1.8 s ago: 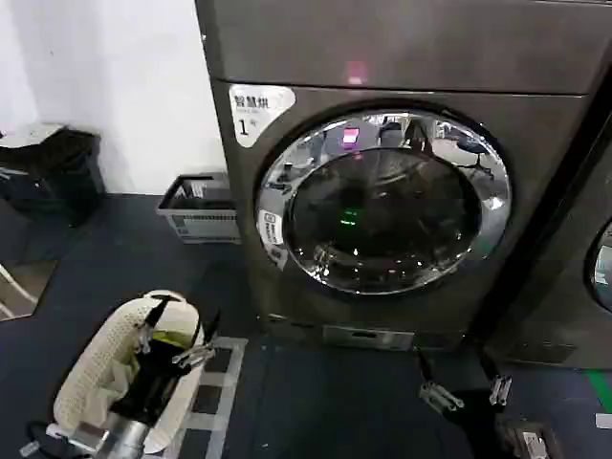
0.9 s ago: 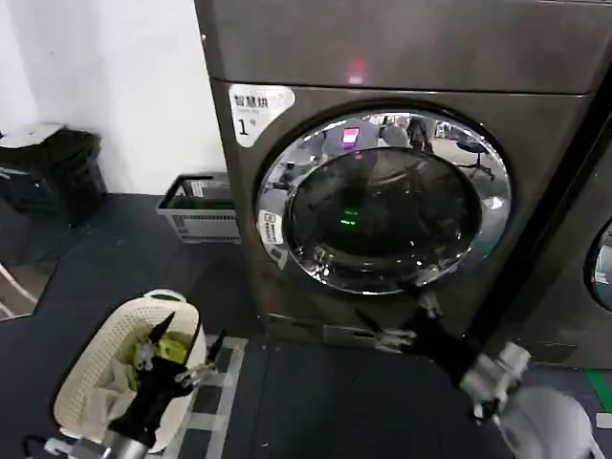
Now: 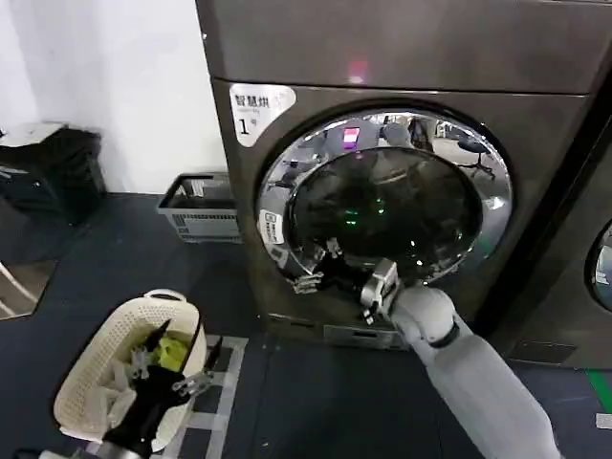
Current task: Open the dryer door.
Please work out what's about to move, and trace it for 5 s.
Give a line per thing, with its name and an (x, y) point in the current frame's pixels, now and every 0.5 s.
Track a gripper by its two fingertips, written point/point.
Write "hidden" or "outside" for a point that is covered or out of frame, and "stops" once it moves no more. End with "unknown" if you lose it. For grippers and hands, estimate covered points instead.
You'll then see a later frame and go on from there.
round chrome-rimmed dryer door: (384, 203) (384, 203) (383, 209) (382, 218) (383, 233) (388, 250) (400, 263) (407, 273) (418, 282) (460, 302) (501, 311)
left gripper: (170, 319)/(222, 336) (167, 318)/(220, 335) (169, 316)/(221, 334) (170, 307)/(220, 326) (168, 285)/(214, 302) (175, 256)/(214, 273) (217, 251)/(252, 279) (265, 257)/(292, 296) (317, 285)/(336, 333) (364, 310)/(382, 367) (417, 324)/(438, 389)
right gripper: (275, 268)/(306, 236) (256, 264)/(288, 228) (253, 276)/(282, 235) (254, 302)/(277, 252) (266, 346)/(279, 284) (295, 390)/(300, 317) (331, 419)/(338, 342) (373, 424)/(379, 350) (440, 379)/(449, 321) outside outside

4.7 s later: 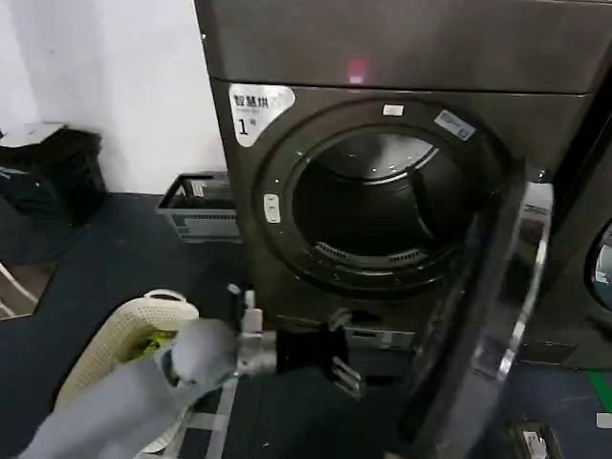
round chrome-rimmed dryer door: (483, 312) (514, 311) (545, 310) (567, 303) (579, 293) (585, 281) (586, 274) stops
left gripper: (382, 317)/(402, 380) (440, 329)/(462, 394) (498, 340)/(523, 409) (550, 340)/(580, 409) (564, 324)/(594, 388) (536, 308)/(565, 361) (538, 304)/(566, 356) (552, 302)/(577, 359) (574, 302)/(594, 367) (596, 302)/(610, 375) (514, 295)/(534, 363)

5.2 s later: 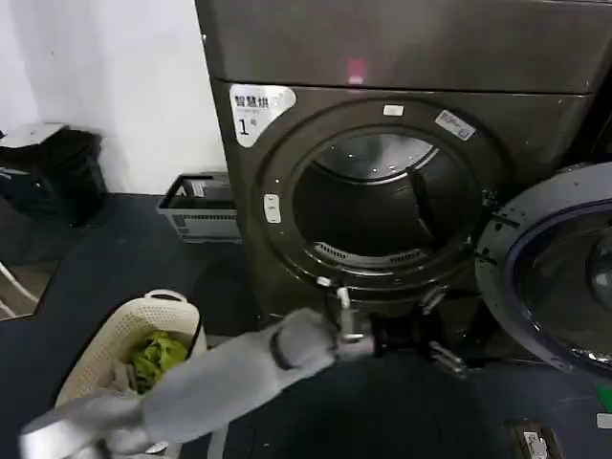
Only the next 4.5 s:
left gripper: (481, 293)/(503, 359) (432, 298)/(453, 363) (382, 304)/(403, 367) (341, 315)/(351, 379) (299, 326)/(300, 391) (236, 331)/(233, 390) (167, 335)/(161, 387) (129, 341)/(114, 391) (118, 347)/(96, 394) (117, 347)/(92, 393)

